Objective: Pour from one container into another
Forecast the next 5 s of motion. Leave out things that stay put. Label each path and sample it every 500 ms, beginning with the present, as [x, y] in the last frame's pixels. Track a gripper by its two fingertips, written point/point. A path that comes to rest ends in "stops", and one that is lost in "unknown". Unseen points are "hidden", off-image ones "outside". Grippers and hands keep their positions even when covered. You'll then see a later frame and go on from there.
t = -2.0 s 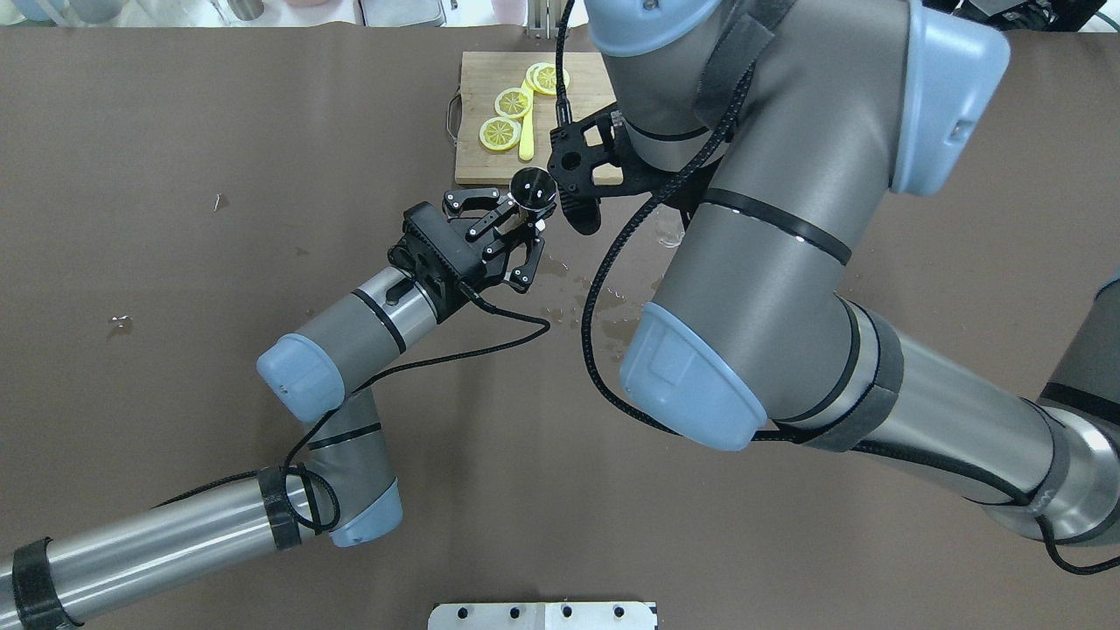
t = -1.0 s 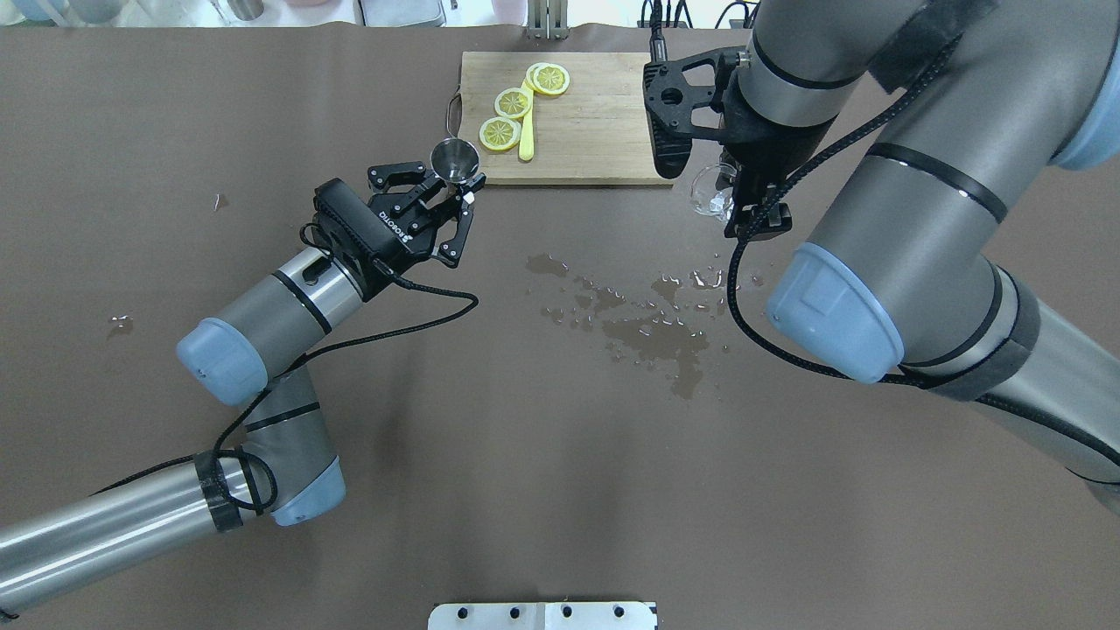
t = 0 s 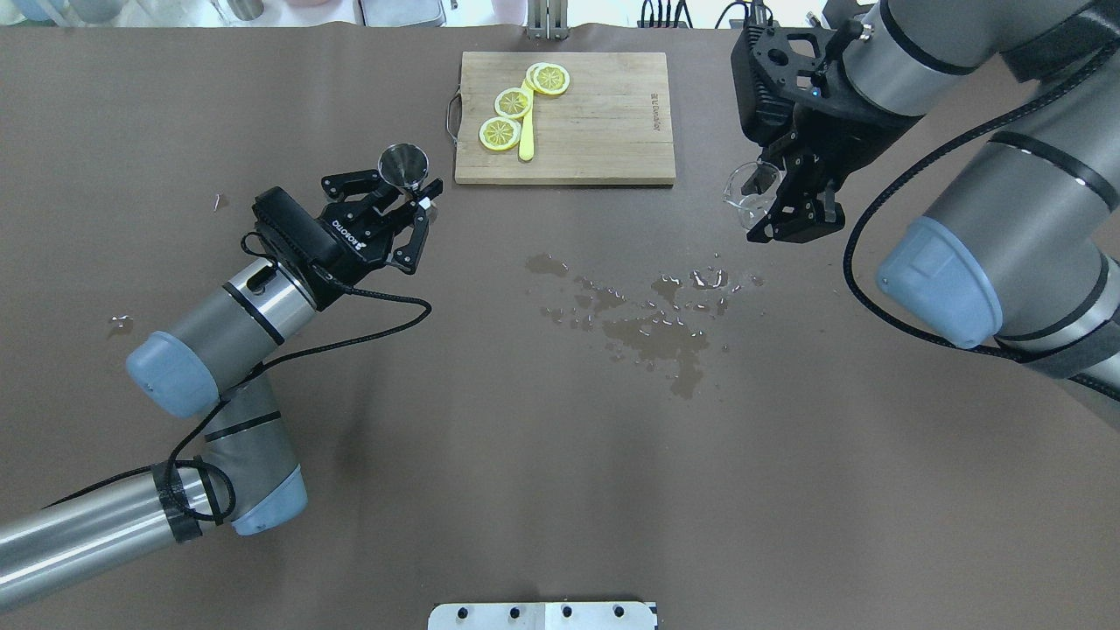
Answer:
steel jigger: [409, 180] [408, 178] [400, 174] [378, 173] [366, 187] [361, 204] [353, 203] [345, 198] [340, 202] [337, 207] [335, 216]
small clear glass cup: [754, 193] [780, 189] [797, 185] [797, 183] [814, 185] [864, 198] [897, 220] [887, 238] [850, 260] [829, 273] [820, 273]
robot's left gripper: [430, 169]/[443, 181] [429, 168]/[442, 180] [422, 169]/[434, 180] [393, 162]/[407, 170] [386, 179]/[400, 186] [381, 194]/[396, 200] [370, 190]/[385, 196] [361, 186]/[376, 190] [356, 190]/[371, 193] [352, 196]/[367, 198] [349, 204]/[364, 205]
robot's right gripper: [754, 239]/[748, 199] [773, 236]/[768, 197] [786, 232]/[781, 195] [776, 225]/[773, 190] [795, 224]/[793, 190] [849, 228]/[847, 196] [881, 249]/[879, 217] [872, 265]/[870, 234] [826, 281]/[825, 251] [814, 292]/[814, 263] [804, 290]/[804, 260]

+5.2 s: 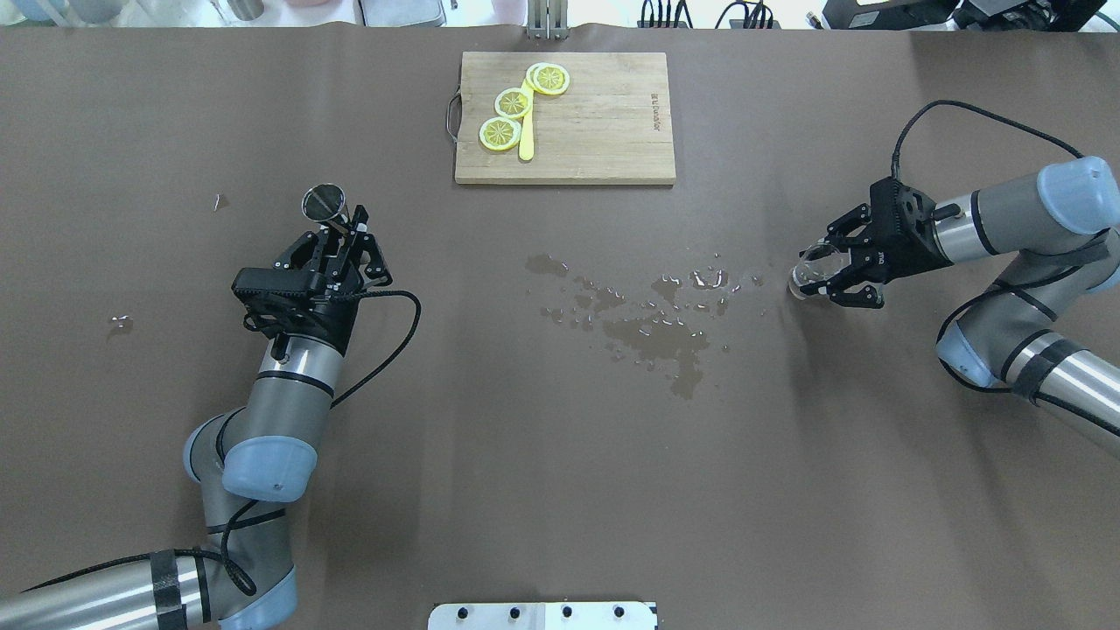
steel jigger: [334, 220] [332, 230] [329, 235] [327, 241] [325, 246] [325, 251] [324, 261] [324, 272] [324, 279] stops
robot's left gripper: [347, 208]/[362, 209] [343, 216]/[359, 216] [336, 219]/[351, 218] [336, 227]/[351, 226] [332, 235]/[347, 233] [330, 237]/[345, 235] [328, 245]/[343, 243] [327, 255]/[342, 253] [327, 262]/[341, 260] stops
robot's right gripper: [803, 290]/[803, 259] [811, 302]/[810, 247] [809, 301]/[807, 245] [812, 288]/[810, 231] [822, 250]/[823, 192] [839, 204]/[850, 150] [894, 169]/[923, 130] [979, 156]/[1029, 129] [1093, 186]/outside outside outside

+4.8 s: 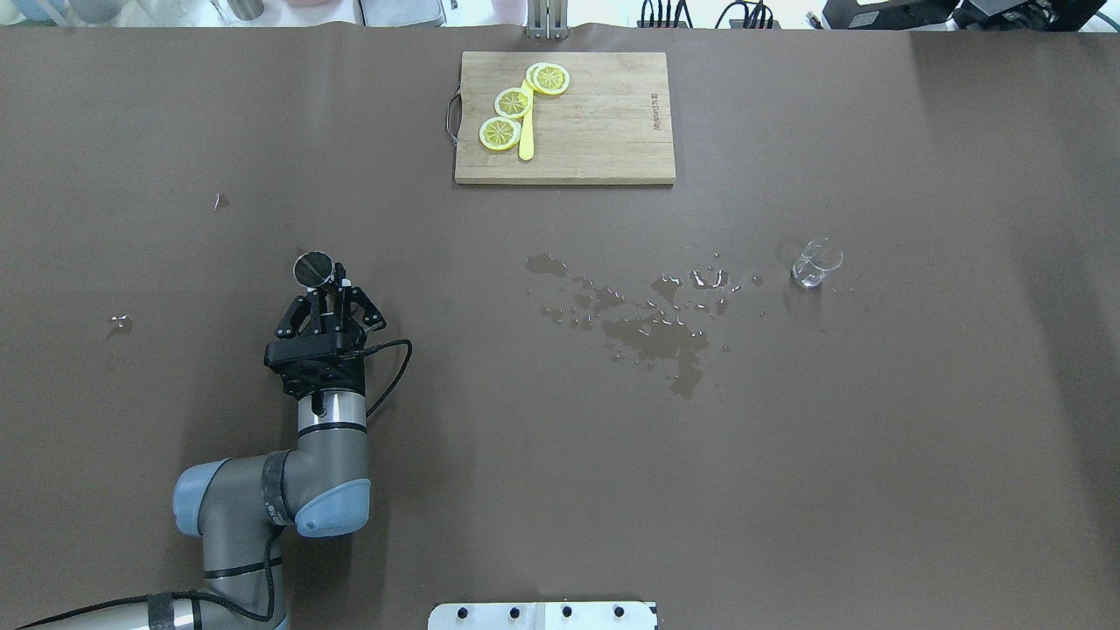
robot's left gripper: [326, 267]/[340, 265] [326, 267]/[340, 265] [322, 268]/[339, 265] [317, 269]/[343, 265] [309, 271]/[344, 267] [290, 279]/[356, 270] [289, 287]/[355, 279] [284, 295]/[352, 287] [265, 296]/[336, 289] [214, 278]/[295, 273] [190, 247]/[281, 250]

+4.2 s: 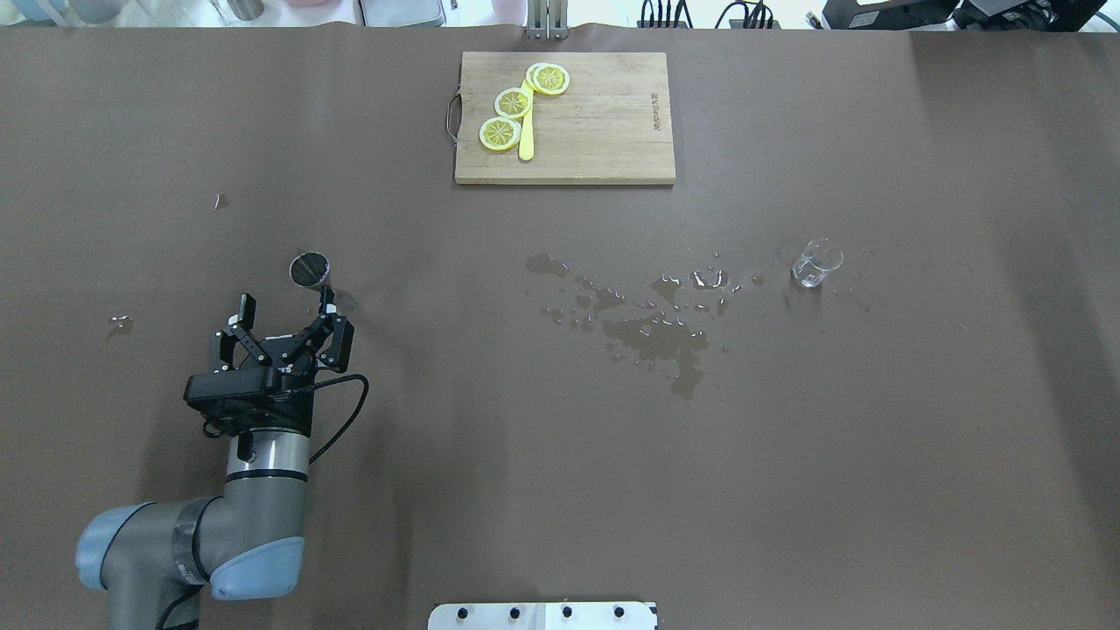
robot's left gripper: [245, 291]/[318, 284] [196, 265]/[281, 262] [193, 214]/[287, 224] [194, 114]/[284, 142] [172, 65]/[250, 91] [109, 97]/[182, 111] outside/[70, 117] outside outside outside outside

